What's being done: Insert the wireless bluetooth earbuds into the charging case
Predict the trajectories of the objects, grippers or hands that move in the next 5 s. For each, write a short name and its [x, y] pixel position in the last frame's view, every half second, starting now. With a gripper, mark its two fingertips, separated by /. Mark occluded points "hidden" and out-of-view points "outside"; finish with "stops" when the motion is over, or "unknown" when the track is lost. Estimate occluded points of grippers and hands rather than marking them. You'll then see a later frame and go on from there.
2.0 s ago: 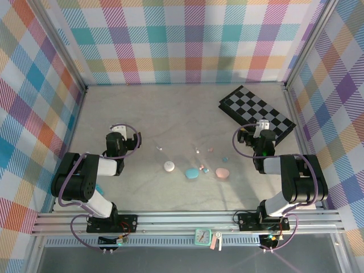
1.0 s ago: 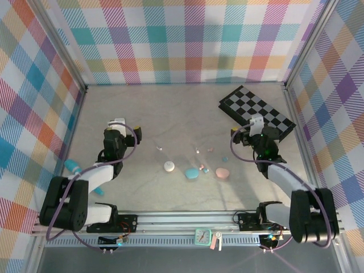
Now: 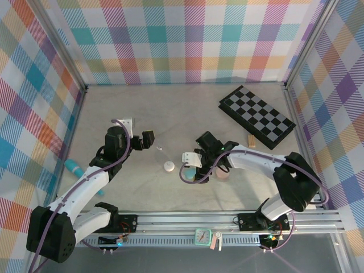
blue charging case: [192, 173] [192, 173] [190, 172] [197, 156] [195, 156] [195, 156] [195, 157] [195, 157] [195, 157] [195, 154] [193, 150]
robot's left gripper: [131, 131]/[150, 132] [131, 131]/[151, 132] [132, 131]/[151, 132] [161, 139]/[174, 151] [185, 151]/[190, 169] [193, 155]/[195, 169] [194, 156]/[195, 165] [194, 157]/[195, 163] [194, 157]/[195, 164] [195, 156]/[195, 163] [191, 150]/[192, 157]
robot's right gripper: [194, 178]/[194, 160] [195, 179]/[194, 167] [194, 175]/[194, 168] [197, 161]/[198, 154] [199, 161]/[200, 154] [197, 162]/[198, 155] [197, 163]/[198, 156] [197, 164]/[199, 153] [199, 160]/[202, 147] [200, 152]/[207, 135] [210, 137]/[226, 122]

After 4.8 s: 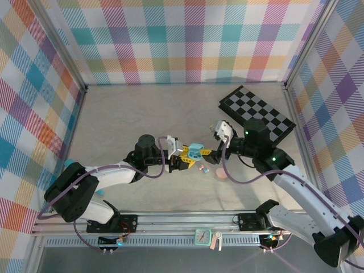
blue charging case: [195, 152] [191, 147] [178, 140] [172, 134] [169, 132] [169, 131] [169, 131] [169, 131] [169, 133] [175, 136] [182, 140]
blue earbud: hidden [225, 159] hidden hidden hidden hidden hidden hidden hidden [216, 150] [211, 148]
robot's left gripper: [194, 153]/[194, 160] [190, 149]/[191, 155] [177, 142]/[179, 148] [173, 137]/[175, 143] [169, 134]/[172, 140] [169, 134]/[171, 140] [168, 134]/[171, 139] [168, 134]/[171, 139] [168, 135]/[171, 140] [174, 140]/[176, 146] [182, 143]/[184, 149]
robot's right gripper: [201, 149]/[210, 129] [223, 133]/[241, 128] [226, 154]/[238, 145] [224, 160]/[231, 152] [224, 160]/[229, 153] [223, 160]/[228, 154] [224, 160]/[227, 155] [224, 159]/[226, 156] [219, 152]/[223, 150] [217, 146]/[220, 146] [209, 145]/[212, 145]

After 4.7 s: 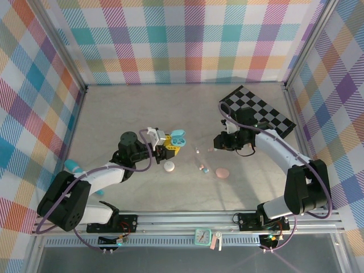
blue charging case: [178, 138] [185, 140] [189, 142] [189, 140] [189, 140] [190, 140] [190, 140] [179, 133] [168, 127] [166, 126] [164, 124]
blue earbud: [216, 150] [208, 147] [196, 144] [194, 143] [193, 143] [193, 143] [193, 143] [182, 137] [171, 130] [169, 129] [168, 128]
robot's left gripper: [177, 141]/[180, 147] [184, 143]/[186, 149] [188, 144]/[189, 150] [189, 143]/[190, 149] [189, 142]/[191, 148] [189, 142]/[191, 149] [190, 142]/[191, 148] [181, 137]/[183, 143] [167, 129]/[170, 135] [165, 128]/[168, 134] [163, 128]/[166, 133]
robot's right gripper: [214, 146]/[216, 146] [206, 145]/[208, 145] [196, 141]/[198, 140] [194, 139]/[196, 139] [193, 140]/[195, 139] [193, 140]/[196, 140] [193, 141]/[199, 139] [208, 152]/[215, 149] [204, 168]/[212, 163] [200, 174]/[206, 168] [202, 173]/[207, 168]

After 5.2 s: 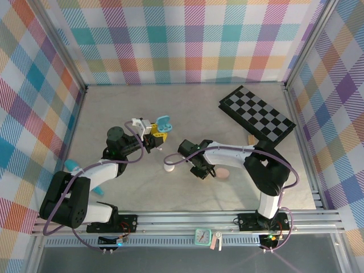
blue charging case: [164, 124] [164, 124] [166, 126] [176, 132] [190, 134] [192, 134] [192, 133] stops
blue earbud: [168, 127] [168, 127] [169, 130] [176, 135] hidden hidden hidden hidden hidden [196, 136] hidden
robot's left gripper: [163, 127]/[166, 132] [163, 127]/[166, 132] [164, 129]/[167, 134] [176, 135]/[179, 141] [189, 137]/[191, 142] [191, 136]/[193, 142] stops
robot's right gripper: [202, 174]/[206, 168] [203, 172]/[205, 169] [203, 166]/[205, 163] [198, 149]/[201, 148] [186, 137]/[188, 136] [185, 134]/[187, 133] [187, 134]/[189, 133] [186, 134]/[189, 132] [187, 132]/[192, 130] [192, 125]/[199, 122] [191, 124]/[197, 123]

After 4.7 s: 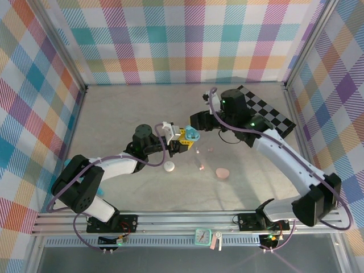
blue charging case: [192, 133] [194, 128] [195, 123] [194, 120] [196, 120] [198, 120] [200, 118] [201, 120] [202, 122] stops
robot's left gripper: [191, 135]/[193, 141] [192, 130]/[194, 136] [194, 121]/[196, 127] [194, 120]/[196, 126] [193, 118]/[197, 129] [184, 120]/[193, 139] [174, 131]/[185, 148] [173, 133]/[185, 149] [199, 149]/[204, 167] [223, 162]/[222, 180] [222, 171]/[220, 184]
robot's right gripper: [189, 120]/[196, 118] [195, 126]/[202, 124] [200, 124]/[205, 131] [196, 118]/[197, 125] [196, 119]/[196, 122] [201, 117]/[203, 120] [200, 116]/[202, 119] [200, 119]/[206, 124] [223, 122]/[233, 129] [242, 133]/[252, 142] [242, 135]/[252, 143]

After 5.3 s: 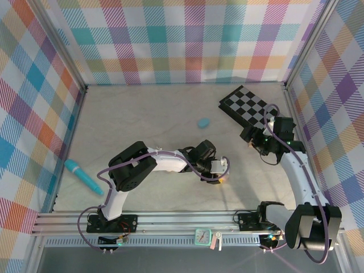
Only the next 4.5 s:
pink charging case: [222, 173] [221, 170] [216, 148] [214, 141] [214, 140] [215, 129] [210, 122] [208, 121] [206, 120] [205, 120]
robot's left gripper: [222, 172]/[221, 181] [221, 170]/[221, 177] [214, 143]/[215, 150] [214, 138]/[216, 145] [213, 135]/[216, 148] [203, 117]/[209, 132] [206, 117]/[209, 130] [208, 119]/[210, 128] stops
robot's right gripper: [242, 135]/[252, 143] [240, 133]/[248, 142] [231, 133]/[235, 141] [215, 138]/[219, 144] [217, 137]/[218, 140] [219, 126]/[219, 129] [215, 119]/[214, 122] [212, 119]/[212, 122] [210, 118]/[209, 121] [209, 118]/[208, 121]

